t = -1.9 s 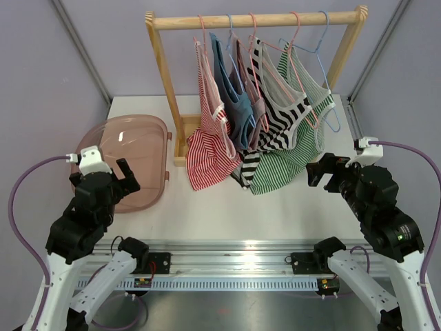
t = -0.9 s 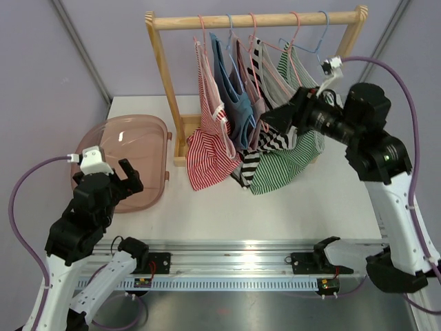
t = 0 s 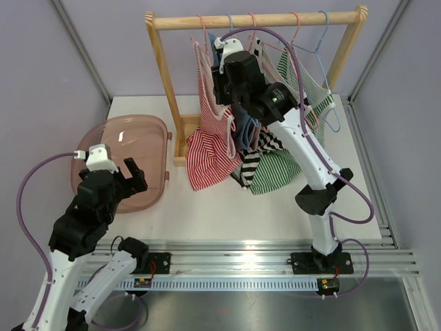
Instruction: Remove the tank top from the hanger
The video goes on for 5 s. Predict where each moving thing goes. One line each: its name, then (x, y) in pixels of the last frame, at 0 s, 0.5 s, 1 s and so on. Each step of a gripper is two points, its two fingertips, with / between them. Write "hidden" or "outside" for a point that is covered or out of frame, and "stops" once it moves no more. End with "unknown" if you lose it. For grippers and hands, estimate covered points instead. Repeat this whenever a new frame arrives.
red-and-white striped tank top: (211, 137) (212, 131) (216, 132) (227, 162) (238, 185) (241, 192) (241, 194) (236, 193) (231, 191) (241, 210) (242, 218)
pink wire hanger: (212, 81) (217, 71) (224, 71) (241, 124) (262, 164) (267, 174) (266, 175) (264, 180) (263, 186) (262, 157) (244, 112)
robot's left gripper: (114, 178)/(142, 171) (120, 179)/(147, 173) (122, 179)/(149, 173) (131, 166)/(158, 164) (163, 149)/(189, 152) (203, 153)/(229, 164) (216, 154)/(235, 162) (221, 155)/(221, 155) (187, 148)/(187, 148) (205, 170)/(205, 170) (214, 192)/(214, 192)
robot's right gripper: (215, 91)/(222, 89) (219, 87)/(219, 87) (227, 83)/(227, 83) (244, 137)/(244, 137) (272, 184)/(272, 184) (276, 193)/(276, 193) (270, 194)/(270, 194) (270, 195)/(270, 195) (278, 207)/(278, 207) (281, 196)/(281, 196) (247, 143)/(247, 143)

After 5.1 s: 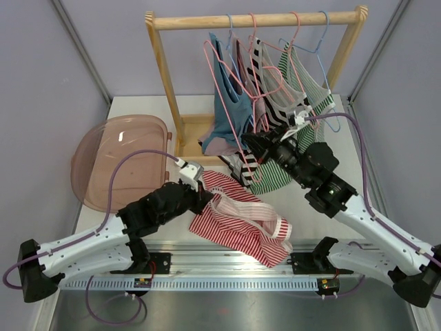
red-and-white striped tank top: (241, 219) (240, 219) (240, 219) (240, 219) (240, 219) (248, 220) (238, 217) (208, 176) (138, 161) (133, 175) (131, 175)
pink wire hanger: (240, 102) (227, 88) (217, 68) (216, 72) (216, 76) stops
robot's left gripper: (212, 194)/(212, 194) (186, 189)/(209, 196) (177, 190)/(202, 197) (184, 194)/(208, 202) (216, 201)/(237, 212) (233, 218)/(246, 228) (227, 217)/(228, 218) (180, 166)/(181, 166) (114, 150)/(115, 149) (106, 159)/(132, 147) (130, 174)/(156, 169)
robot's right gripper: (244, 134)/(244, 134) (230, 108)/(230, 108) (218, 86)/(218, 86) (207, 101)/(234, 95) (250, 125)/(277, 115) (272, 160)/(296, 149) (280, 161)/(305, 150) (284, 153)/(311, 146) (276, 146)/(303, 139) (256, 109)/(284, 103) (244, 89)/(261, 85)

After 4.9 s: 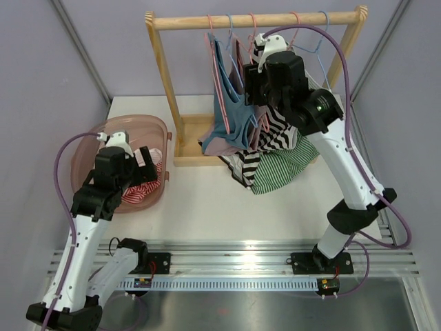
blue tank top: (230, 108) (229, 108) (230, 108) (230, 108) (229, 108) (239, 113) (253, 135) (273, 184) (279, 196) (272, 192) (244, 181)
pink wire hanger: (218, 76) (214, 76) (217, 76) (216, 76) (215, 76) (215, 76) (214, 76) (213, 75) (211, 74) (212, 74) (208, 73)
blue wire hanger: (235, 73) (235, 73) (235, 73) (235, 73) (234, 73) (247, 81) (271, 109) (295, 149) (300, 160) (294, 163) (287, 173)
robot's left gripper: (129, 173)/(155, 167) (132, 177)/(157, 172) (135, 178)/(161, 174) (138, 177)/(163, 174) (137, 177)/(163, 175) (137, 166)/(163, 165) (176, 135)/(200, 142) (230, 115)/(256, 129) (246, 119)/(261, 128) (236, 121)/(236, 121) (173, 117)/(173, 117)
robot's right gripper: (245, 90)/(263, 86) (238, 85)/(256, 80) (236, 83)/(252, 77) (233, 79)/(242, 76) (235, 80)/(235, 80) (246, 71)/(246, 71) (280, 125)/(280, 125) (310, 171)/(310, 171) (310, 177)/(310, 177) (305, 176)/(305, 176) (301, 191)/(301, 191)

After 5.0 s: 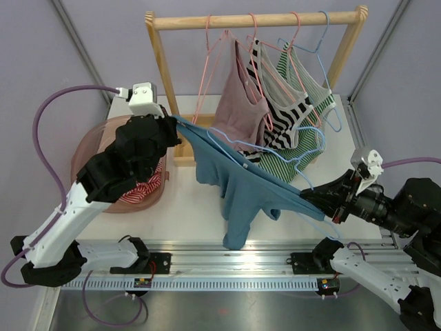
blue tank top: (241, 181) (248, 203) (249, 199) (251, 204) (249, 213) (251, 219) stops
blue wire hanger: (287, 174) (272, 115) (265, 75) (266, 88) (270, 105) (278, 103) (276, 102) (253, 84) (234, 71) stops
robot's left gripper: (173, 118)/(173, 118) (206, 162)/(206, 162) (217, 190)/(217, 190) (224, 211)/(224, 211) (221, 194)/(221, 194) (236, 200)/(236, 200) (200, 191)/(225, 195) (188, 188)/(213, 192) (189, 189)/(214, 196) (206, 192)/(229, 202) (229, 206)/(249, 219)
robot's right gripper: (301, 191)/(301, 191) (283, 150)/(283, 150) (270, 110)/(270, 110) (269, 119)/(269, 119) (264, 141)/(264, 141) (279, 133)/(279, 133) (279, 130)/(279, 130) (258, 97)/(258, 97) (234, 75)/(234, 75) (224, 85)/(248, 80) (273, 114)/(303, 105)

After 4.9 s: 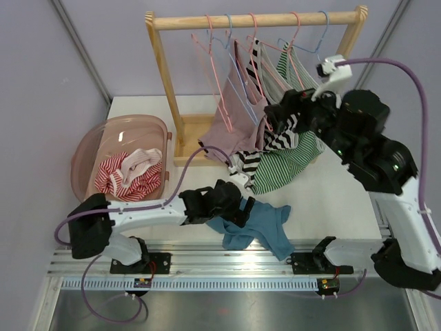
blue tank top: (251, 221) (263, 221) (248, 223) (173, 181) (125, 163) (124, 174) stops
mauve tank top: (236, 116) (236, 116) (236, 116) (236, 116) (236, 116) (236, 116) (235, 116) (237, 113) (253, 121) (274, 155) (283, 181)
pink wire hanger: (252, 74) (252, 74) (252, 74) (252, 74) (252, 74) (252, 74) (251, 74) (257, 69) (278, 85) (303, 122) (311, 148)
robot's left gripper: (228, 204)/(248, 216) (244, 210)/(261, 220) (238, 211)/(239, 212) (166, 153)/(167, 153) (99, 150)/(123, 138) (116, 154)/(141, 145) (131, 156)/(156, 151) (148, 154)/(174, 154) (157, 143)/(182, 148) (202, 113)/(227, 130) (252, 115)/(276, 136)
robot's right gripper: (266, 107)/(296, 99) (280, 151)/(303, 136) (286, 154)/(309, 140) (286, 144)/(312, 135) (272, 127)/(301, 121) (257, 85)/(278, 81) (251, 80)/(255, 79) (255, 72)/(255, 72) (282, 84)/(282, 84) (312, 134)/(312, 134) (318, 163)/(318, 163)

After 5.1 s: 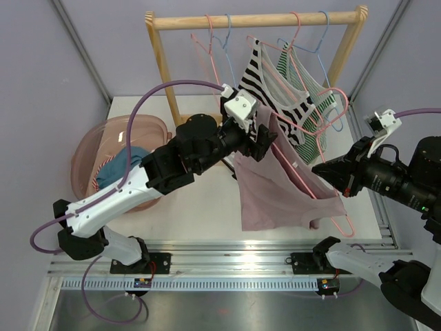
mauve tank top: (283, 183) (277, 185) (253, 174) (237, 195) (223, 205) (221, 206) (219, 207) (219, 208) (219, 208) (217, 208) (210, 210)
pink wire hanger: (310, 152) (302, 159) (292, 165) (277, 117) (296, 92) (288, 105) (264, 72) (255, 69) (256, 74) stops
robot's left gripper: (253, 114)/(276, 132) (247, 114)/(247, 114) (183, 106)/(183, 106) (203, 164)/(203, 164) (193, 169)/(194, 169) (179, 167)/(204, 174) (175, 172)/(200, 179) (197, 180)/(220, 190) (216, 197)/(238, 209) (226, 213)/(235, 218) (212, 199)/(213, 199)
robot's right gripper: (314, 166)/(314, 166) (308, 172)/(308, 172) (304, 185)/(304, 185) (264, 133)/(264, 133) (314, 119)/(314, 119) (293, 113)/(293, 113) (264, 69)/(264, 69) (255, 74)/(264, 71) (281, 97)/(312, 87) (293, 144)/(318, 127) (298, 148)/(323, 133)

